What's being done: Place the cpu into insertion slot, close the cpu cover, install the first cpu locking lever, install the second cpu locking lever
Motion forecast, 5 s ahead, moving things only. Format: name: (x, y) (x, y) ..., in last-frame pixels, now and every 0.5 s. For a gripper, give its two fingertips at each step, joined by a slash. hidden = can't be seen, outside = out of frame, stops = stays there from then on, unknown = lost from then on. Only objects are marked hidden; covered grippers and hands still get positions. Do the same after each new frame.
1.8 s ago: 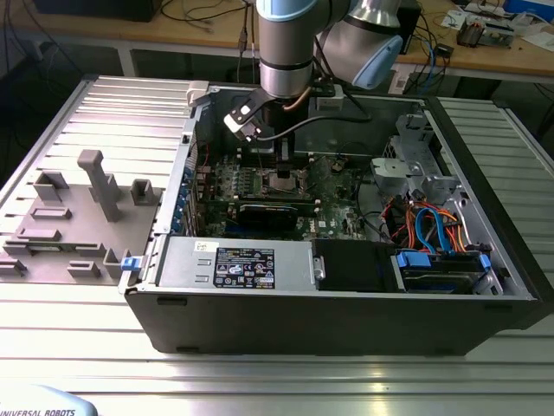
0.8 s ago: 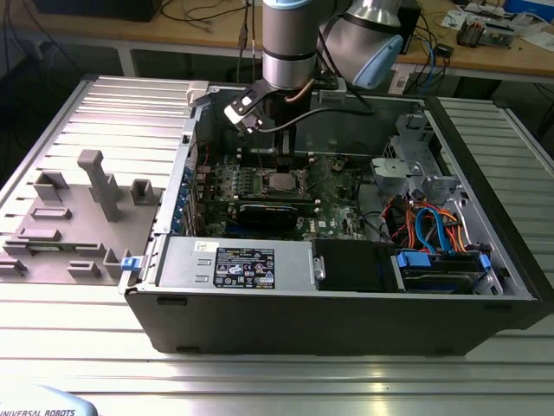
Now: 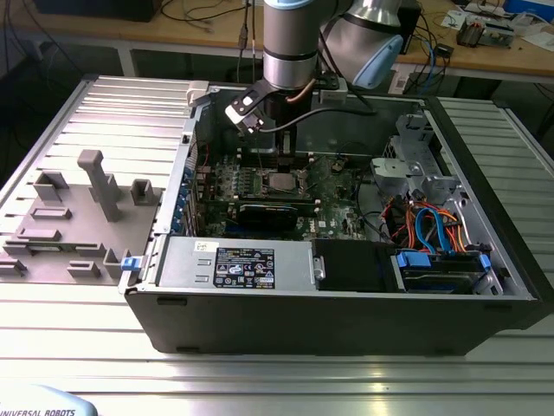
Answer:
gripper: (284, 172)/(284, 171) (285, 172)/(285, 171) (285, 172)/(285, 171) (285, 172)/(285, 171) (284, 172)/(284, 171) (285, 170)/(285, 170) (282, 170)/(282, 169) (283, 165)/(283, 165) (283, 163)/(283, 162) stops

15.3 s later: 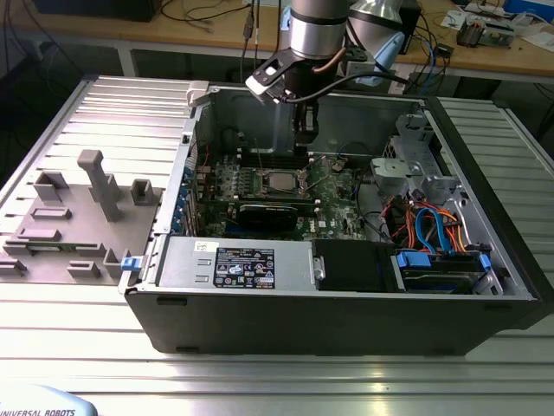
gripper: (299, 155)/(299, 154) (300, 155)/(300, 154) (301, 155)/(301, 154) (302, 155)/(302, 155) (305, 155)/(305, 155) (309, 155)/(309, 155) stops

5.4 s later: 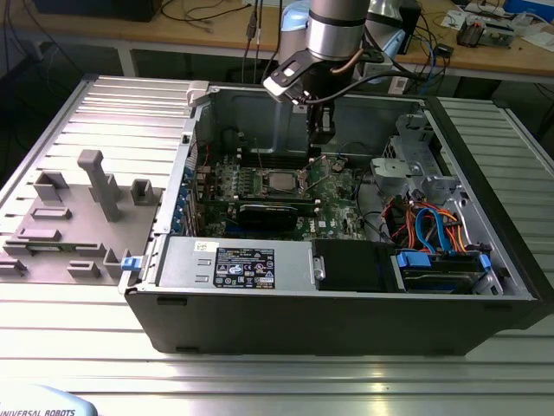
gripper: (313, 155)/(313, 155) (314, 155)/(314, 155) (314, 155)/(314, 155) (315, 155)/(315, 155) (314, 155)/(314, 155) (314, 155)/(314, 155) (315, 155)/(315, 155) (319, 156)/(319, 155) (323, 156)/(323, 156) (329, 157)/(329, 157) (339, 161)/(339, 160)

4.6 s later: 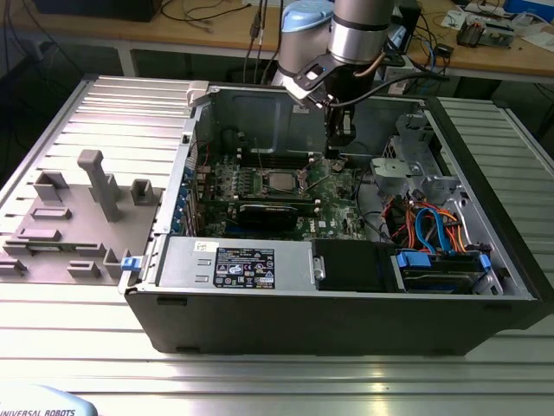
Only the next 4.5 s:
gripper: (331, 157)/(331, 157) (340, 162)/(340, 161) (341, 166)/(341, 166) (337, 170)/(337, 170) (335, 170)/(335, 170) (334, 170)/(334, 170) (332, 170)/(332, 169) (331, 170)/(331, 169) stops

